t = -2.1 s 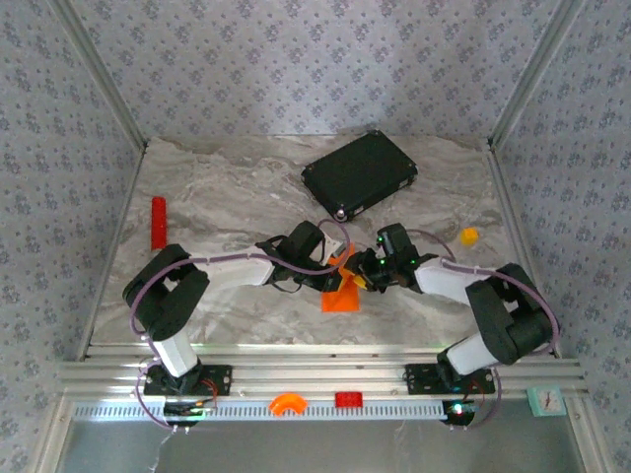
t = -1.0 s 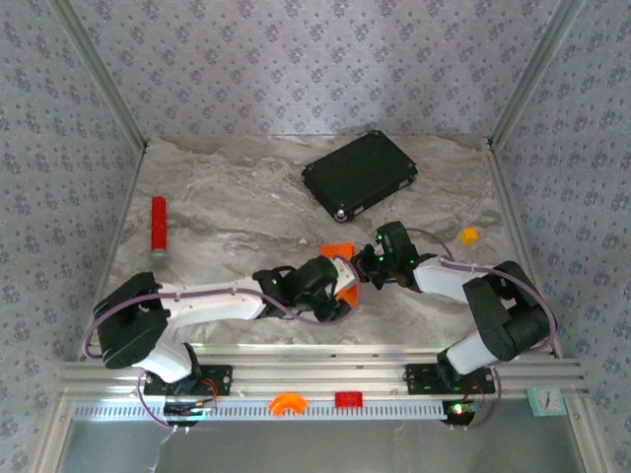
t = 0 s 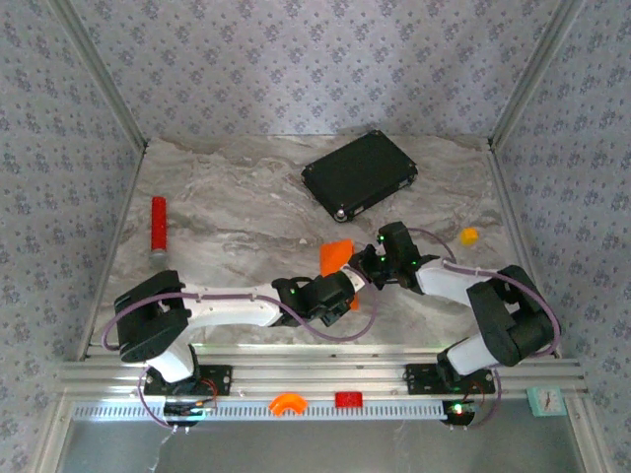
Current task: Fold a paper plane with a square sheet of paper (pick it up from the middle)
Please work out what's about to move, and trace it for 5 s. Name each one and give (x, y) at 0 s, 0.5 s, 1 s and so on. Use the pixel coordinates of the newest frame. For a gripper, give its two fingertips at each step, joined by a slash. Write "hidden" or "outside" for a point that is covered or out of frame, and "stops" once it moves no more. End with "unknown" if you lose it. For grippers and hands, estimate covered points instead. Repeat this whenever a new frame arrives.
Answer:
robot's left gripper: (338, 294)/(338, 295) (333, 284)/(334, 285) (338, 288)/(338, 288) (334, 292)/(335, 293) (334, 287)/(334, 288) (330, 288)/(331, 288) stops
robot's right gripper: (347, 267)/(349, 269) (360, 276)/(366, 281) (349, 300)/(349, 300) (355, 301)/(355, 301) stops

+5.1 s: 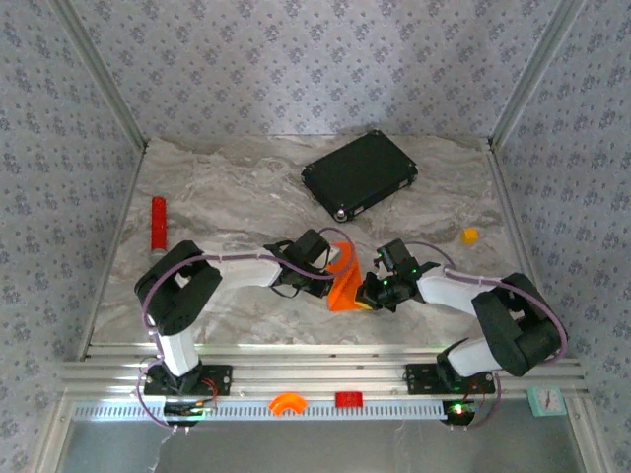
robot's right gripper: (357, 301)/(357, 301) (357, 301)/(358, 301) (357, 301)/(358, 301) (357, 301)/(358, 301) (356, 299)/(358, 300) (357, 300)/(358, 301) (350, 282)/(350, 282) (344, 283)/(344, 283) (347, 273)/(348, 274) (353, 275)/(353, 275) (360, 274)/(360, 274)

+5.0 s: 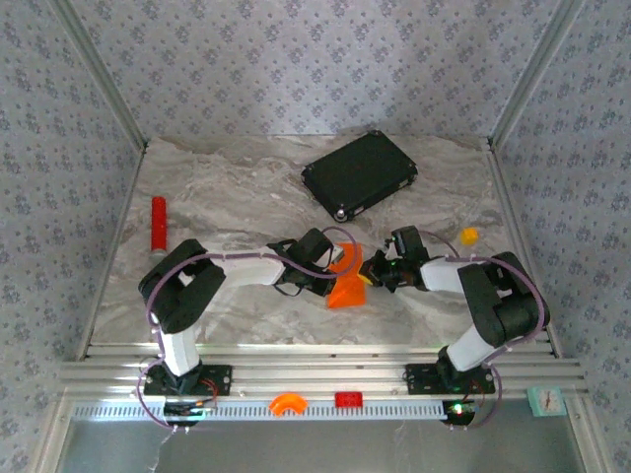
robot's right gripper: (360, 274)/(360, 274) (355, 265)/(356, 265) (350, 279)/(350, 279) (351, 277)/(351, 277) (348, 282)/(348, 282) (353, 271)/(354, 271) (359, 279)/(359, 280) (350, 275)/(351, 276) (344, 285)/(344, 285) stops

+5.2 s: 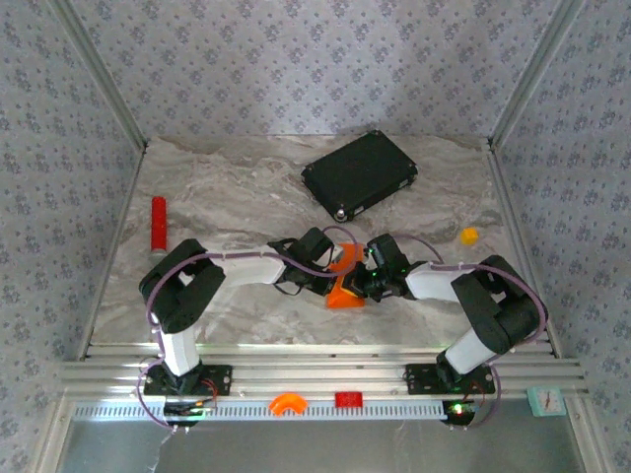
robot's left gripper: (330, 286)/(330, 286) (322, 266)/(325, 266) (335, 289)/(335, 289) (339, 297)/(340, 297) (329, 305)/(330, 305) (329, 296)/(330, 296) (333, 295)/(333, 295) (336, 297)/(336, 297) (333, 303)/(334, 303) (328, 304)/(329, 304) (335, 294)/(335, 295)

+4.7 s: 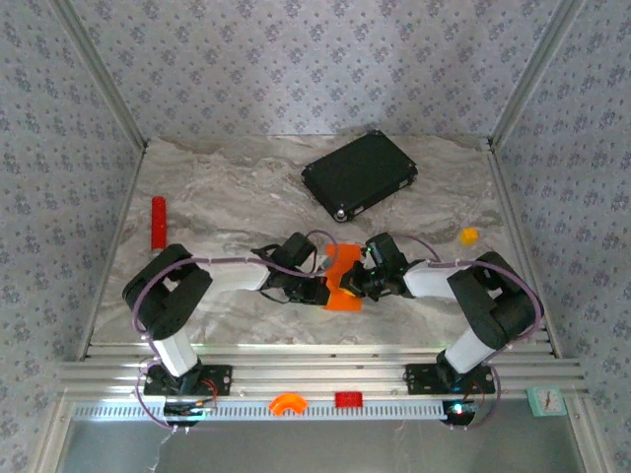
robot's left gripper: (328, 302)/(328, 302) (332, 299)/(333, 299) (332, 299)/(333, 299) (332, 299)/(333, 299) (332, 299)/(333, 299) (332, 299)/(333, 299) (332, 299)/(333, 299) (332, 299)/(333, 299) (330, 297)/(331, 297) (343, 289)/(344, 289) (330, 301)/(331, 301)
robot's right gripper: (341, 287)/(341, 287) (341, 287)/(341, 287) (347, 286)/(347, 286) (352, 286)/(353, 286) (351, 285)/(352, 285) (344, 286)/(344, 286) (359, 275)/(359, 276) (352, 267)/(353, 267) (355, 281)/(356, 282) stops

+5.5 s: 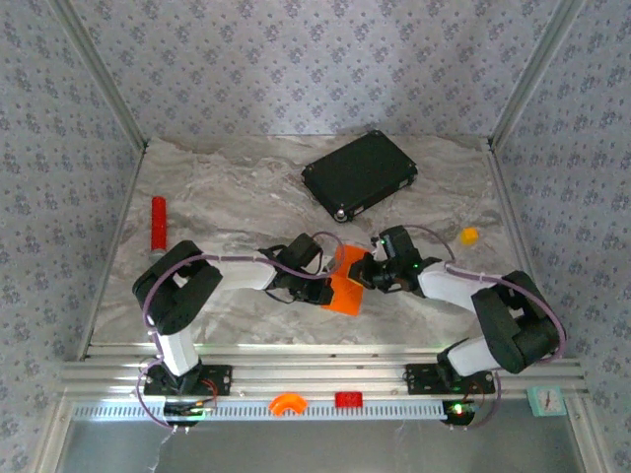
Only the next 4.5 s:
robot's left gripper: (330, 301)/(331, 301) (327, 301)/(328, 301) (313, 310)/(314, 310) (331, 290)/(332, 291) (329, 296)/(330, 296) (330, 296)/(330, 296) (328, 290)/(329, 291) stops
robot's right gripper: (348, 276)/(349, 277) (344, 286)/(344, 287) (344, 285)/(344, 285) (344, 284)/(344, 285) (338, 287)/(339, 287) (359, 278)/(359, 278) (358, 277)/(361, 279) (357, 294)/(362, 298) (347, 301)/(356, 306) (340, 301)/(351, 308)

